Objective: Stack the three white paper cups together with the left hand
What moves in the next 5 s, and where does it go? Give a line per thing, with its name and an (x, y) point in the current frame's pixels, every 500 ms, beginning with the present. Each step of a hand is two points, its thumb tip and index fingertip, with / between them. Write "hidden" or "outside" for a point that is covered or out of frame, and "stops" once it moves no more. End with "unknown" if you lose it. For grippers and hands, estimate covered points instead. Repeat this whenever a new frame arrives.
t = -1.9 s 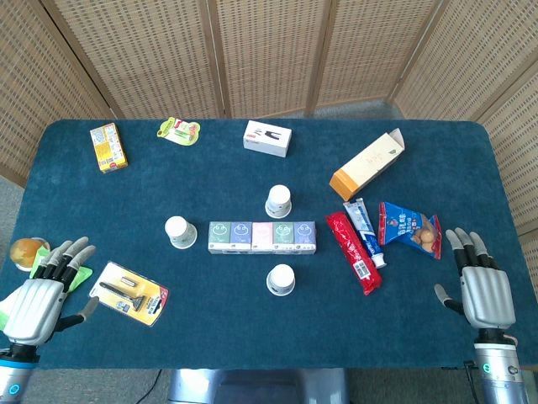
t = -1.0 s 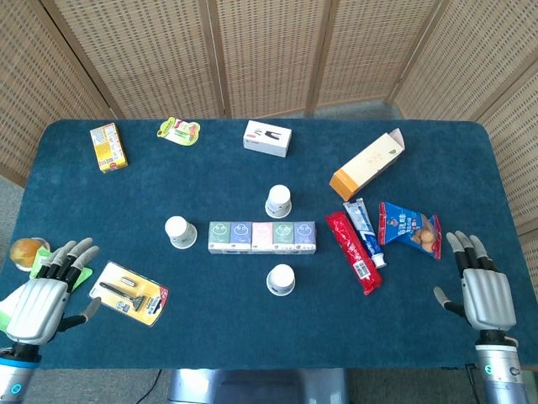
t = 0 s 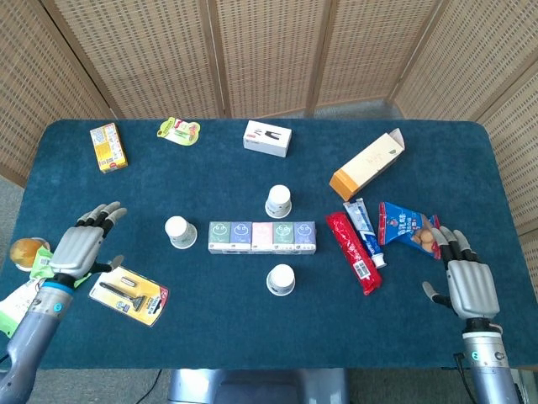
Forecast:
white paper cup: (181, 232) (181, 232) (181, 232) (180, 234) (179, 233) (186, 236) (211, 251) (251, 266) (274, 272) (282, 274) (282, 277)
left robot hand: (121, 258)/(125, 210) (154, 246)/(161, 203) (174, 247)/(184, 208) (178, 248)/(187, 217) (176, 246)/(185, 218) (181, 249)/(192, 221) (202, 264)/(217, 234) (242, 278)/(262, 250) (265, 283)/(286, 257) (274, 283)/(295, 258) (266, 284)/(300, 247)
right robot hand: (425, 284)/(434, 229) (432, 284)/(444, 230) (440, 286)/(452, 232) (443, 288)/(457, 234) (443, 288)/(457, 234) (440, 289)/(453, 234) (437, 291)/(449, 237) (446, 296)/(461, 241) (456, 299)/(473, 244) (461, 300)/(480, 246) (462, 299)/(482, 245)

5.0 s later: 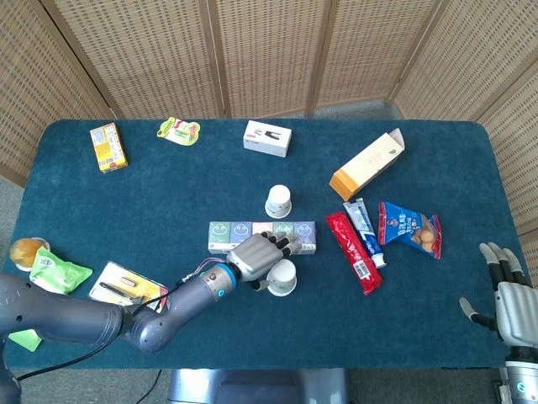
white paper cup: (278, 201) (278, 201) (278, 201) (278, 201) (278, 201) (279, 203) (278, 206) (277, 207) (268, 202) (274, 223) (285, 251)
left robot hand: (266, 284)/(300, 247) (240, 258)/(266, 217) (236, 242)/(267, 195) (259, 228)/(282, 186) (276, 222)/(294, 183) (281, 221)/(294, 193) (275, 222)/(291, 197) (271, 221)/(290, 195) (265, 214)/(280, 189) (271, 235)/(287, 211) (281, 262)/(300, 239)
right robot hand: (462, 299)/(482, 245) (461, 298)/(481, 244) (460, 298)/(477, 243) (466, 301)/(486, 246) (470, 301)/(492, 247) (470, 300)/(493, 245) (469, 300)/(492, 246) (468, 300)/(491, 246) (462, 299)/(481, 244) stops

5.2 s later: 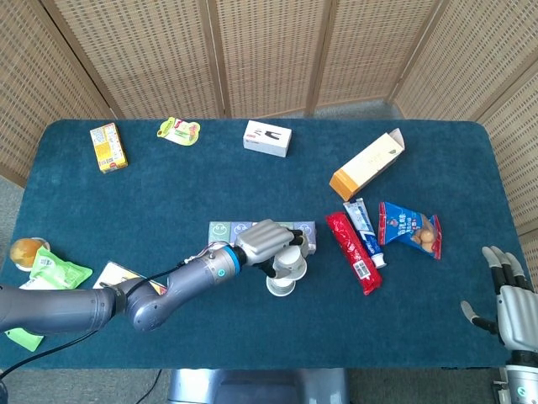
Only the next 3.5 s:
white paper cup: (290, 263) (286, 270) (278, 277) (274, 284) stops
left robot hand: (286, 273)/(305, 251) (283, 280)/(302, 260) (274, 287)/(295, 267) (259, 286)/(291, 258) (225, 273)/(253, 234) (176, 266)/(192, 219) (123, 273)/(127, 220) (104, 278)/(102, 224)
right robot hand: (463, 303)/(485, 248) (465, 304)/(486, 250) (466, 305)/(487, 251) (466, 305)/(489, 251) (464, 297)/(484, 243) (459, 288)/(477, 233) (455, 283)/(471, 228) (454, 284)/(470, 229)

